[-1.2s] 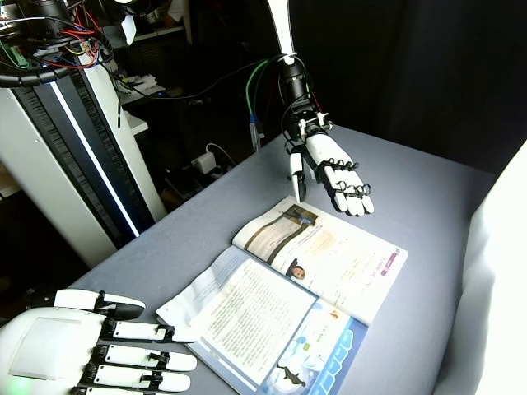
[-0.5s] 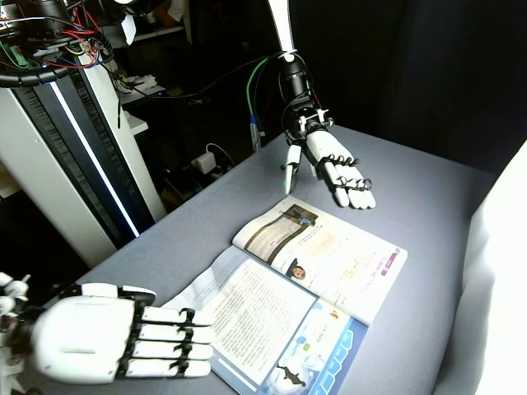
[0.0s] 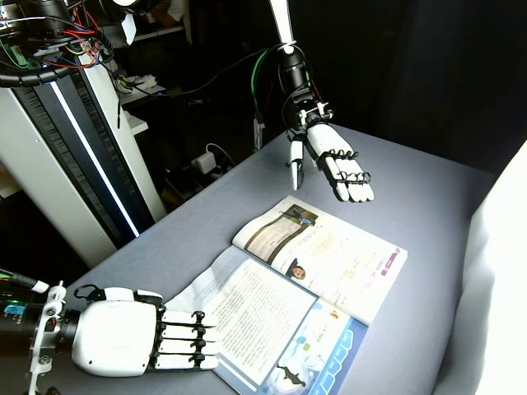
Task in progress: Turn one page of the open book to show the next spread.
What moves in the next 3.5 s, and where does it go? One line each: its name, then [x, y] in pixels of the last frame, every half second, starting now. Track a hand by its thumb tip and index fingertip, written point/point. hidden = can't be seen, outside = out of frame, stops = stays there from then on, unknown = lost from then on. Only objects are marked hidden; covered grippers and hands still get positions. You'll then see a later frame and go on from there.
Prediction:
printed book page with blue illustration: [265, 327] [277, 315] [298, 285] [312, 253] [317, 247] [315, 249] [319, 259] [317, 258]
left robot hand: [162, 299]/[217, 320] [180, 285]/[237, 312] [213, 251]/[272, 266] [235, 199]/[287, 194] [230, 149]/[272, 125] [212, 143]/[252, 111] [170, 216]/[249, 208] [172, 254]/[236, 275]
right robot hand: [296, 190]/[345, 200] [290, 188]/[339, 204] [291, 188]/[334, 209] [297, 192]/[330, 209] [295, 192]/[326, 203] [294, 189]/[336, 209] [297, 169]/[352, 175] [291, 168]/[348, 175]

